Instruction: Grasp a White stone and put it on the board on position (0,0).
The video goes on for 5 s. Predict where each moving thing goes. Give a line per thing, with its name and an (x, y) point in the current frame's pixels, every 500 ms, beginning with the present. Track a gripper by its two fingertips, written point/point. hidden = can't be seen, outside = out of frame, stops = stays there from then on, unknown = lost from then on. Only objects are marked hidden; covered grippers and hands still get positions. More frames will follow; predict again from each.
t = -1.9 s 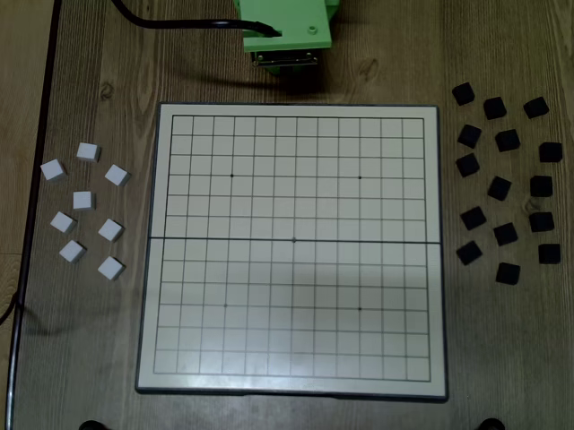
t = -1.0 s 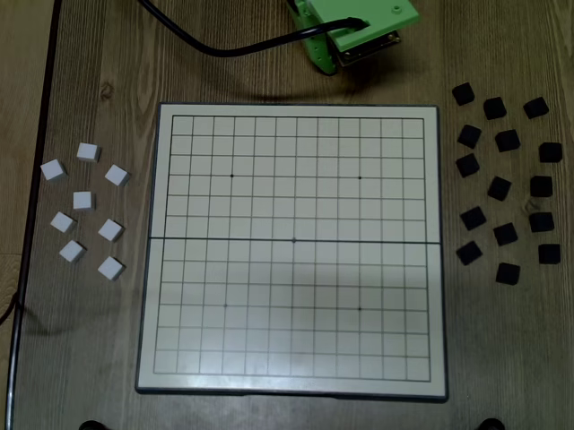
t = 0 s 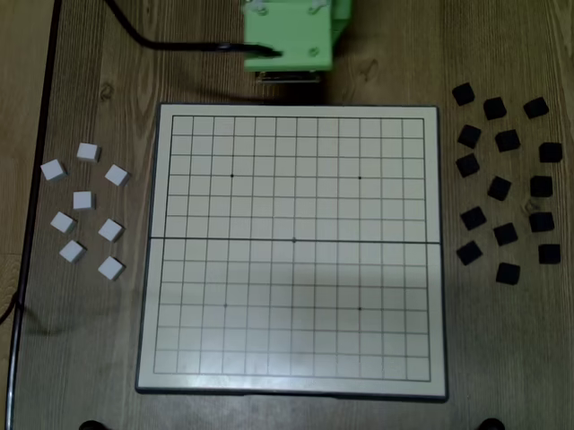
gripper: (285, 54)/(286, 54) (230, 83)/(231, 84) (144, 90)/(146, 91) (87, 113)/(90, 113) (84, 142)/(93, 144) (72, 146)/(85, 150) (75, 154)/(90, 157) (72, 150)/(88, 154) (76, 154)/(92, 157) (75, 151)/(77, 151) (81, 144)/(83, 145)

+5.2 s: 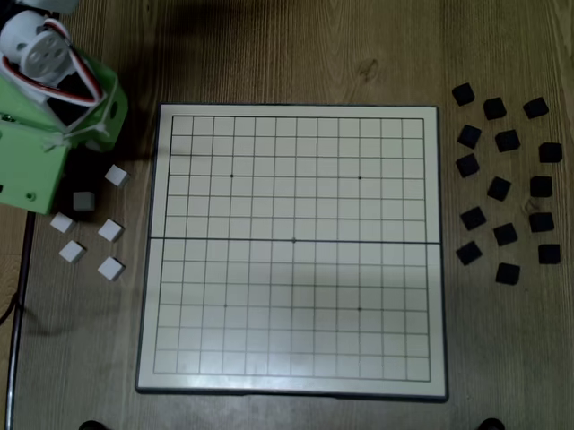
white cube stone: (93, 142) (105, 102) (170, 99) hidden hidden hidden hidden hidden hidden hidden hidden
gripper: (84, 140)/(87, 140) (101, 99)/(103, 99) (159, 88)/(162, 88) (250, 157)/(253, 158) (267, 186)/(270, 186) (269, 190)/(272, 191) (272, 215)/(275, 216) (288, 230)/(291, 230) (286, 236)/(289, 236) (280, 239)/(283, 239) (279, 238)/(282, 238)

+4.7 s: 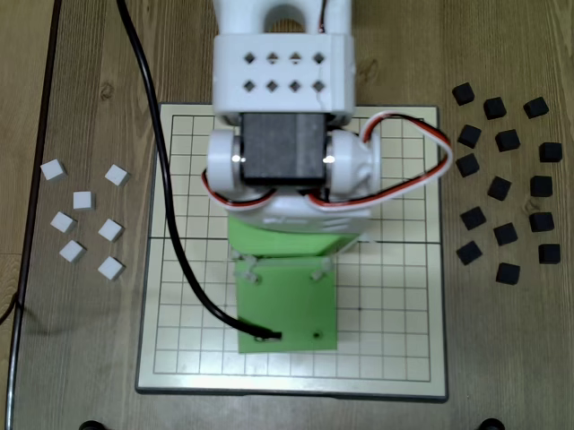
gripper: (279, 239)/(281, 239) (279, 237)/(282, 237) (279, 242)/(282, 242) (279, 239)/(282, 239) (279, 237)/(282, 237) (280, 229)/(289, 230) (280, 229)/(290, 229) (279, 226)/(289, 226) (285, 233)/(296, 233) (286, 222)/(296, 222) (288, 107)/(299, 108)

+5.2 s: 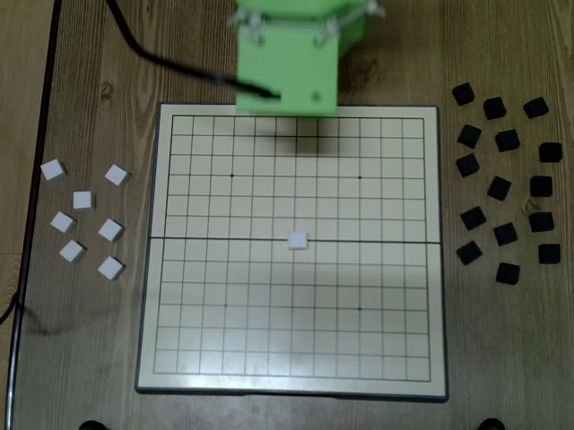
gripper: (290, 65)/(300, 66) (293, 44)/(302, 45) (290, 51)/(291, 51) (289, 40)/(290, 40) stops

